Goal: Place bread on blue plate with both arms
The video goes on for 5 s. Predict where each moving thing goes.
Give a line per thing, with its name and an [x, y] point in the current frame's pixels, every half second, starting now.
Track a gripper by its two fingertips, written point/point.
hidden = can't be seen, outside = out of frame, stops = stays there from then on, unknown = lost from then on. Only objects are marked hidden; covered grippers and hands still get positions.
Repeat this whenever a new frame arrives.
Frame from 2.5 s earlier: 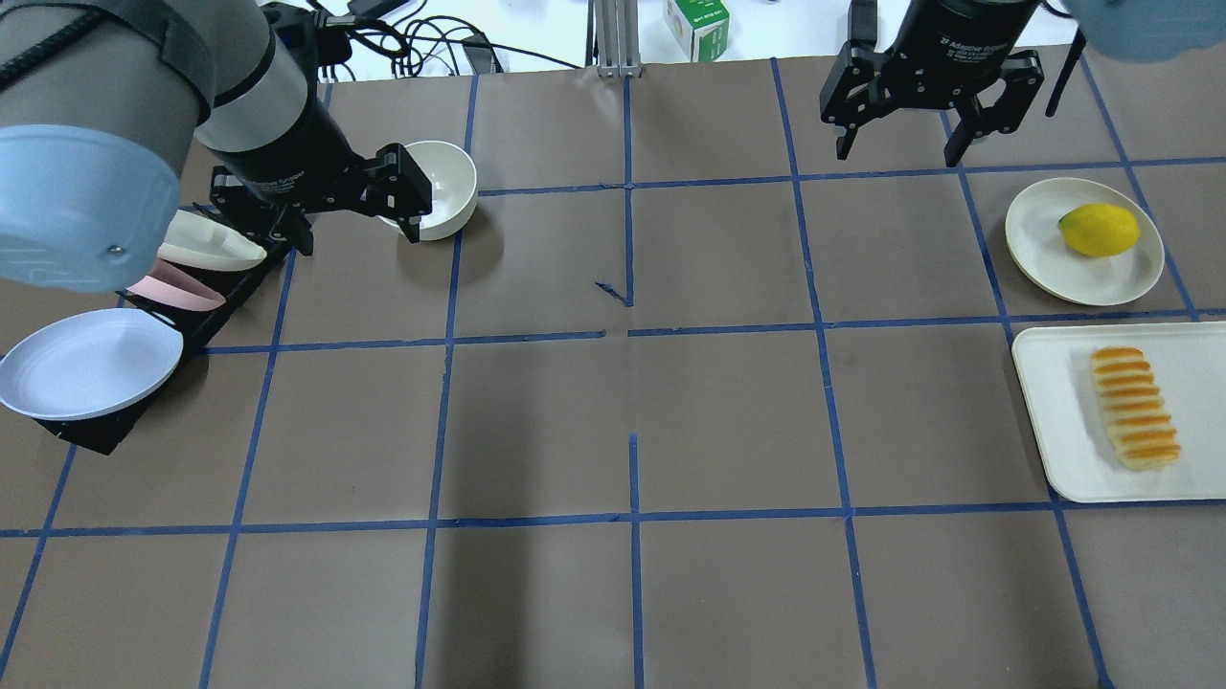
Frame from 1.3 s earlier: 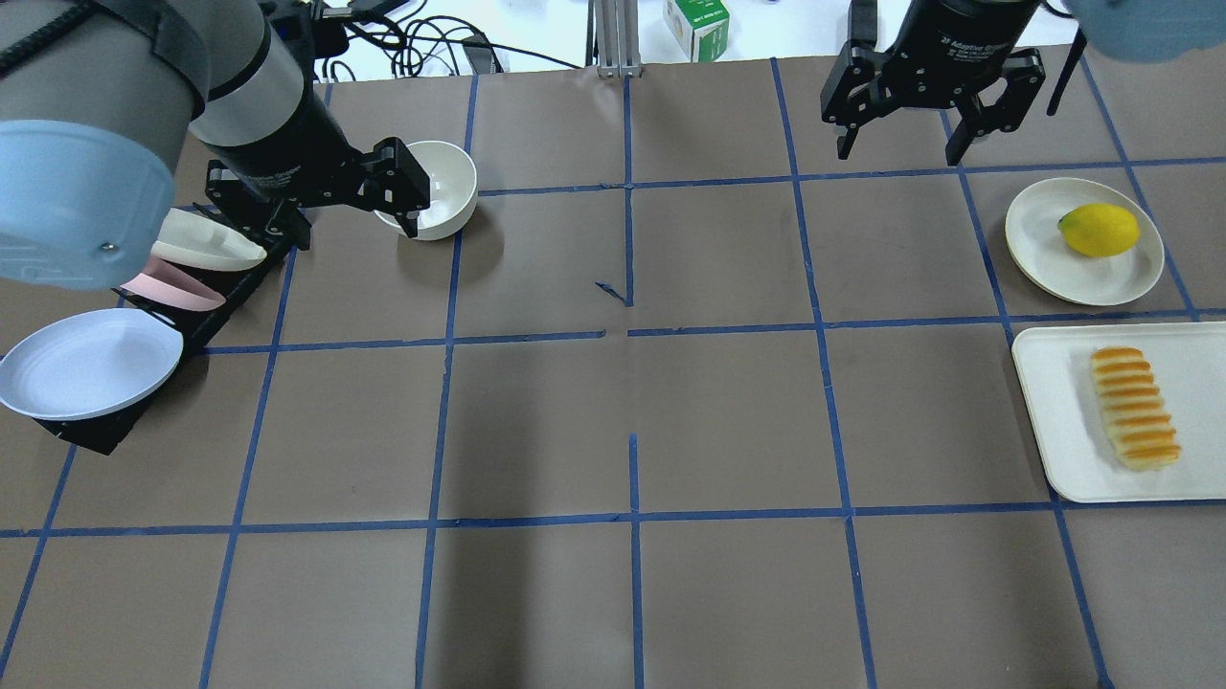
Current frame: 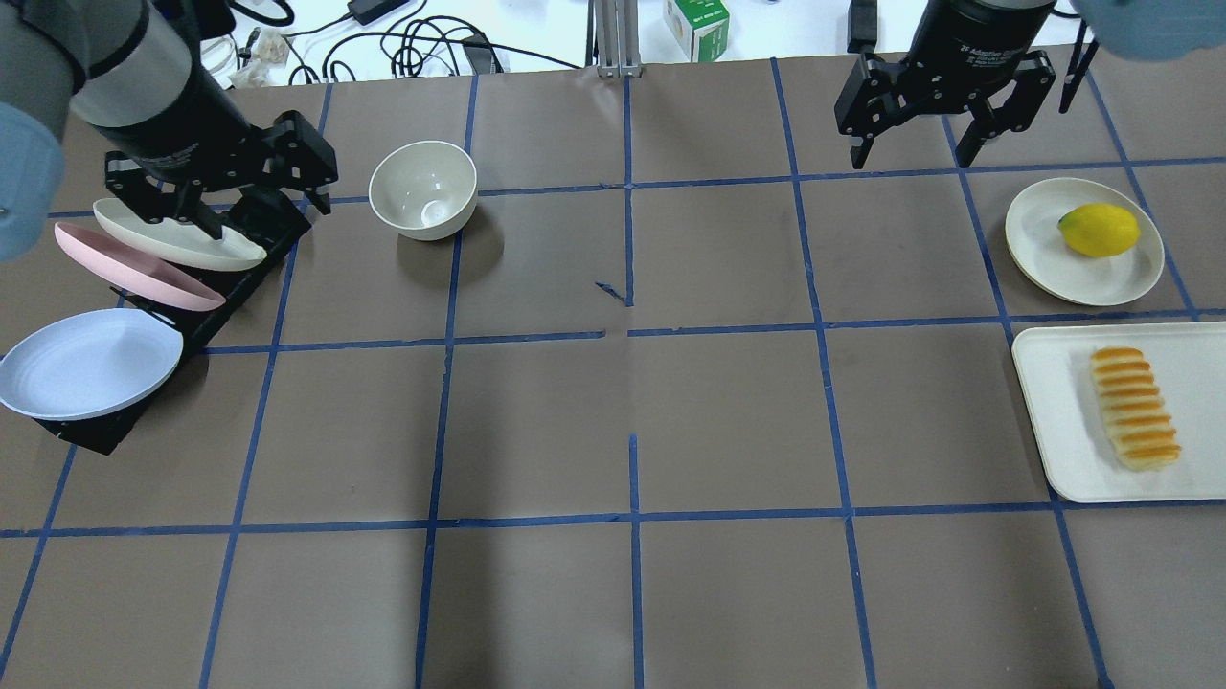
blue plate: [88, 364] [88, 364] [88, 364] [88, 364] [88, 364] [89, 363] [83, 366] [60, 375] [3, 370] [13, 340] [197, 245]
ridged golden bread: [1134, 406] [1134, 406] [1134, 406] [1134, 406] [1134, 406] [1134, 406] [1139, 399] [1152, 382] [1169, 336] [1161, 291] [1135, 262]
robot's left gripper: [226, 232]/[325, 209] [70, 260]/[169, 217] outside/[4, 251] outside/[20, 300] outside/[24, 352] outside/[20, 376] [5, 404]/[5, 403] outside outside outside [66, 256]/[66, 256]
robot's right gripper: [858, 161]/[955, 161] [944, 118]/[1046, 123] [1098, 160]/[1191, 162] [1139, 298]/[1219, 302] [1094, 391]/[1169, 392] [1085, 410]/[1158, 408] [1105, 411]/[1139, 409] [1132, 388]/[1148, 387] [1151, 338]/[1167, 338] [1145, 289]/[1158, 289] [1118, 262]/[1131, 261]

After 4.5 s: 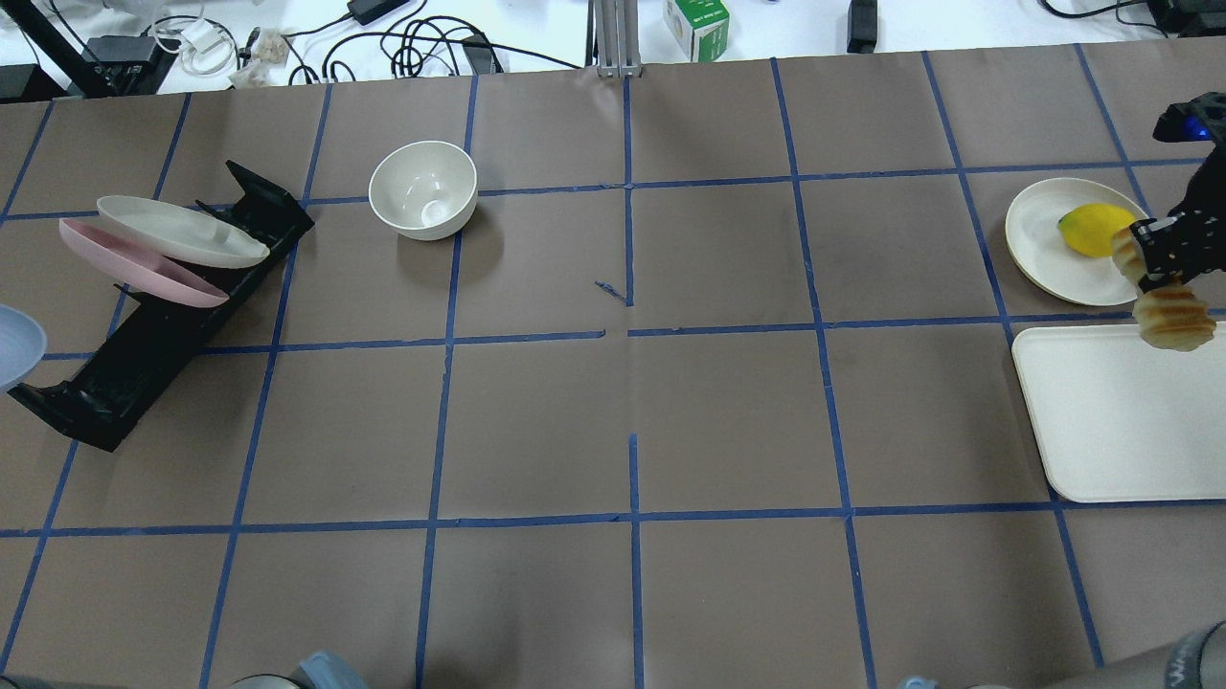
blue plate: [0, 346] [184, 252] [427, 225] [592, 279] [624, 312] [628, 320] stops
ridged golden bread: [1163, 293] [1137, 264] [1106, 239] [1044, 230] [925, 239] [806, 252] [698, 285] [646, 322] stops
robot's left gripper: outside [39, 261]/[39, 261] [349, 248]/[349, 248] [525, 311]/[525, 311] [564, 342]/[564, 342] [542, 307]/[568, 286] [477, 248]/[519, 223] [397, 260]/[451, 247] [326, 219]/[410, 212] [315, 213]/[413, 208] [311, 218]/[409, 214]
robot's right gripper: [1147, 292]/[1159, 292] [1120, 263]/[1134, 262] [1090, 240]/[1103, 239] [1029, 232]/[1041, 232] [910, 236]/[922, 237] [810, 244]/[821, 246] [684, 274]/[694, 275] [632, 310]/[643, 312] [616, 285]/[659, 292] [726, 204]/[803, 208] [893, 169]/[982, 163]

